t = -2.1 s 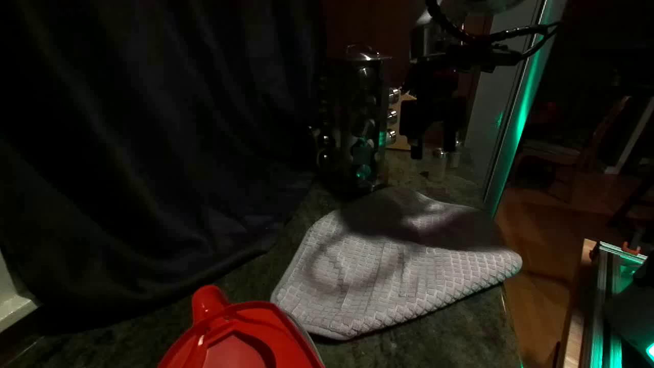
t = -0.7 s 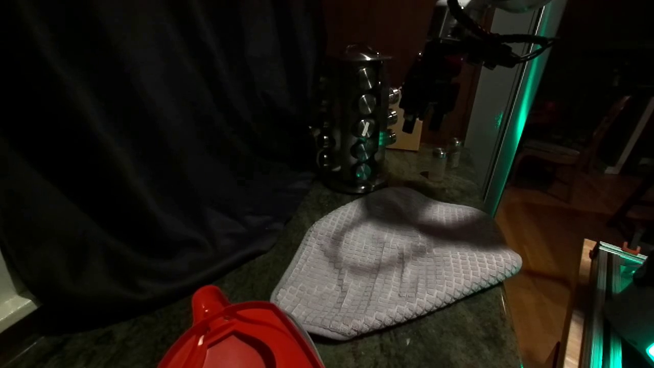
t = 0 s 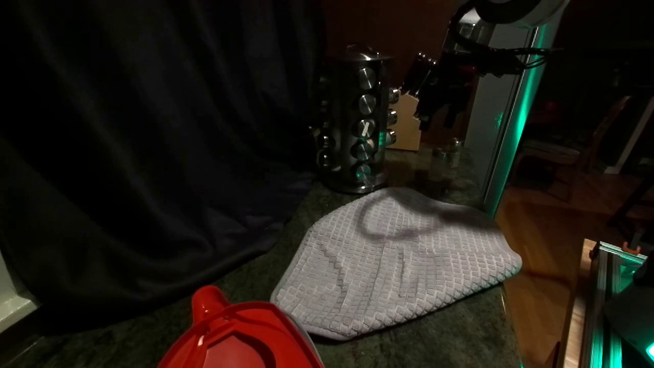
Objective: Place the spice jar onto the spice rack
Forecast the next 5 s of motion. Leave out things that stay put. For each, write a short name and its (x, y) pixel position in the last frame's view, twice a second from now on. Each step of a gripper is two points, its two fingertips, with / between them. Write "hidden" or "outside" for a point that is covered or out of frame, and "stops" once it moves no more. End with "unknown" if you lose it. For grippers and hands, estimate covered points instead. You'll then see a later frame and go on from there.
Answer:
black robot gripper: (423, 130)/(449, 127) (428, 128)/(450, 124) (439, 130)/(454, 125) (445, 135)/(457, 131) (441, 146)/(454, 142) (436, 155)/(450, 151) (433, 158)/(448, 153) (432, 159)/(447, 154) stops

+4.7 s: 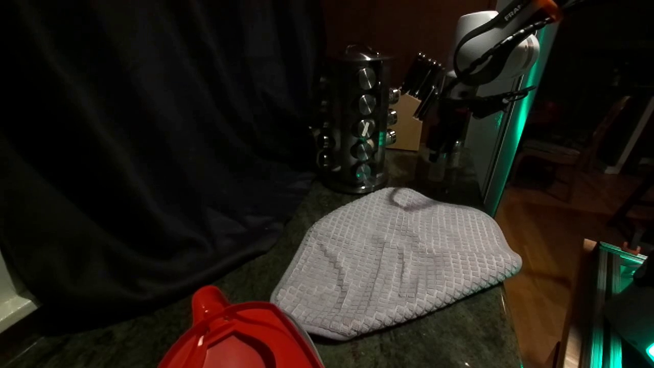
glass spice jar with silver lid: (437, 165) (437, 165) (436, 165) (435, 165) (433, 165) (430, 165) (427, 164) (418, 160) (412, 154) (411, 151) (408, 149)
black robot gripper: (433, 160)/(443, 155) (433, 160)/(442, 155) (433, 160)/(441, 155) (433, 159)/(441, 155) (431, 156)/(441, 155) (430, 153)/(441, 155) (428, 150)/(439, 156) (420, 147)/(431, 154) (415, 143)/(426, 151) (414, 140)/(424, 148) (412, 138)/(421, 147)

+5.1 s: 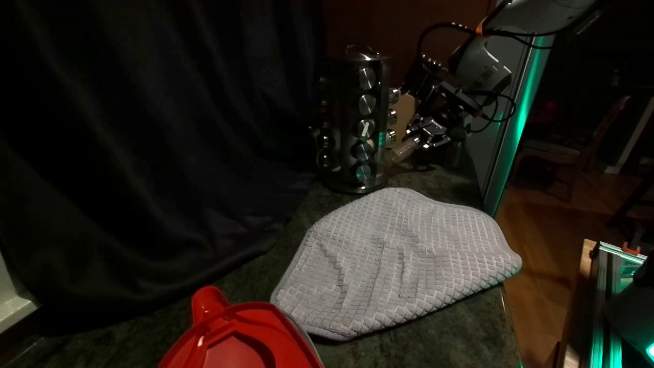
black robot gripper: (411, 138)/(420, 147) (408, 139)/(417, 147) (407, 139)/(416, 148) (406, 139)/(416, 148) (405, 139)/(414, 148) (404, 139)/(413, 148) (403, 139)/(412, 148) (401, 140)/(410, 149) stops

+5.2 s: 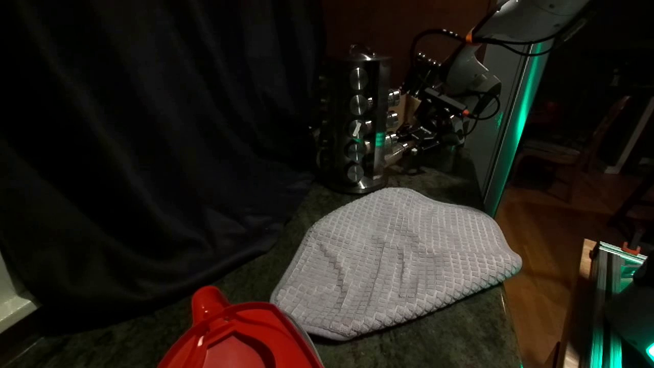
glass spice jar with silver lid: (395, 152) (395, 152) (395, 152) (394, 152) (392, 152) (389, 152) (387, 152) (384, 152) (381, 153) (378, 155) (375, 156)
black robot gripper: (400, 143)/(409, 152) (400, 143)/(408, 152) (400, 143)/(407, 152) (399, 143)/(406, 152) (397, 143)/(404, 152) (395, 143)/(402, 153) (392, 143)/(399, 153) (389, 143)/(396, 153) (387, 145)/(393, 154) (384, 147)/(390, 156) (381, 148)/(387, 157)

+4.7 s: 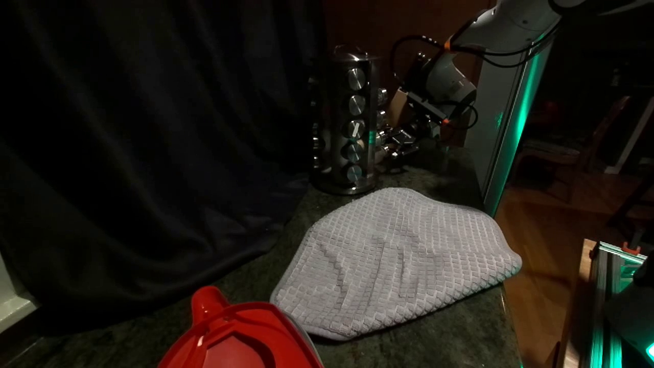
black robot gripper: (382, 147)/(388, 156) (379, 149)/(385, 158) (378, 150)/(384, 159) (377, 150)/(383, 159) (376, 143)/(387, 160) (375, 139)/(390, 160) (377, 137)/(393, 159) (379, 134)/(397, 159) (383, 126)/(405, 147) (387, 120)/(414, 139) (392, 118)/(422, 132)

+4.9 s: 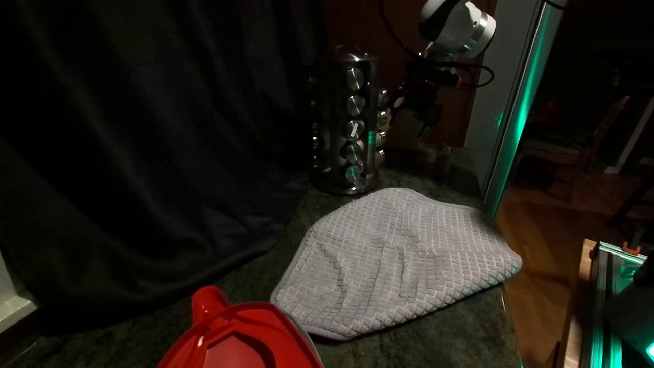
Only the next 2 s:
black robot gripper: (390, 119)/(420, 134) (403, 115)/(433, 123) (419, 106)/(447, 111) (428, 96)/(456, 100) (424, 90)/(454, 94)

